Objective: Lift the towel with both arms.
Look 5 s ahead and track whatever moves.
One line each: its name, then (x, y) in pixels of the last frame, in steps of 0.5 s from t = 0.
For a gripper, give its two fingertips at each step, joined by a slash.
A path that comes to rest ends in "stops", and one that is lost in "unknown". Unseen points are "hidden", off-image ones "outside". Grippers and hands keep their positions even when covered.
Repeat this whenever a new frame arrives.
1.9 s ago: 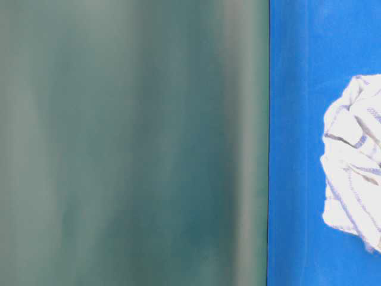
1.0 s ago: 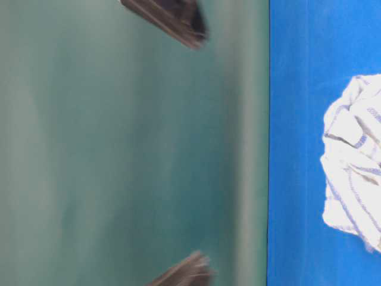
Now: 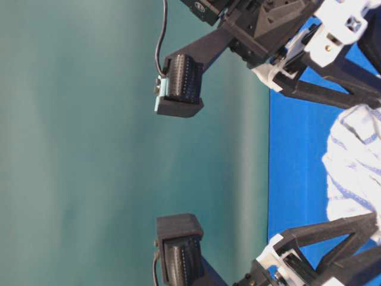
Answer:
white towel with blue stripes: (358, 167) (360, 166) (296, 156) (122, 153) (45, 152) (85, 156) (278, 144) (352, 140) (354, 138) (358, 135) (359, 133)
right gripper: (380, 104)/(380, 91) (379, 110)/(380, 107) (238, 113)/(242, 110) outside outside outside (58, 91)/(64, 86) (173, 72)/(191, 58) (327, 68)/(337, 52) (380, 73)/(380, 60) (380, 72)/(380, 67)
left gripper: (376, 219)/(380, 245) (375, 229)/(380, 232) (248, 203)/(251, 209) outside outside outside (50, 210)/(57, 215) (164, 194)/(180, 206) (312, 182)/(332, 203) (376, 184)/(380, 206) (380, 192)/(380, 201)

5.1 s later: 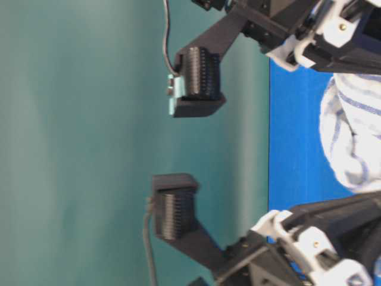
white towel with blue stripes: (359, 132) (258, 138) (173, 144) (89, 150) (41, 154) (163, 149) (285, 143) (363, 139) (363, 136) (363, 137) (295, 137)
right gripper: (380, 71)/(380, 69) (220, 93)/(224, 89) outside outside outside outside outside (295, 63)/(318, 47) (353, 68)/(369, 51) (375, 69)/(380, 65) (267, 86)/(272, 82)
left gripper: (380, 194)/(380, 200) (212, 188)/(215, 194) outside outside outside outside outside (297, 197)/(321, 215) (365, 198)/(369, 217) (380, 209)/(380, 217) (250, 218)/(253, 224)

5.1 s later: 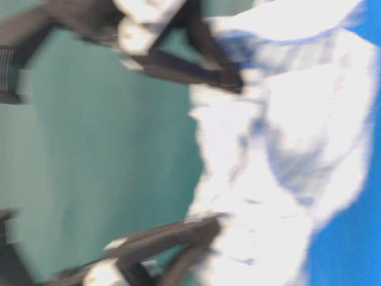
white towel with blue stripes: (277, 137) (124, 146) (61, 152) (60, 152) (180, 103) (323, 111) (355, 116) (355, 116) (355, 116) (355, 116) (326, 126)
right gripper: (238, 90)/(243, 86) (22, 111)/(28, 106) outside outside outside (43, 112)/(49, 107) (176, 82)/(193, 74) (317, 59)/(334, 46) (373, 54)/(380, 42) (379, 54)/(380, 48) (309, 83)/(314, 78)
left gripper: (215, 220)/(220, 226) outside outside outside outside (67, 226)/(75, 233) (202, 205)/(222, 216) (321, 186)/(345, 201) (360, 182)/(380, 194) (359, 188)/(380, 194) (300, 201)/(311, 208)

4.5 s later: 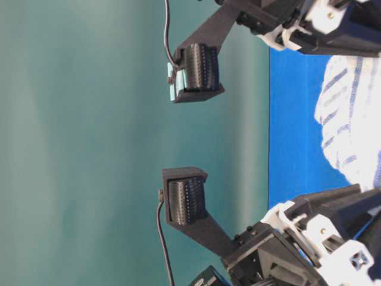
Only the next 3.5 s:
white towel with blue stripes: (355, 116) (327, 125) (256, 142) (121, 168) (68, 176) (66, 182) (347, 174) (351, 174)
right gripper: (380, 54)/(380, 48) (310, 83)/(314, 78) (268, 100)/(274, 96) outside outside outside outside (104, 122)/(113, 111)
left gripper: (360, 188)/(380, 194) (300, 201)/(311, 207) (265, 209)/(269, 216) outside outside outside outside (84, 241)/(92, 247)

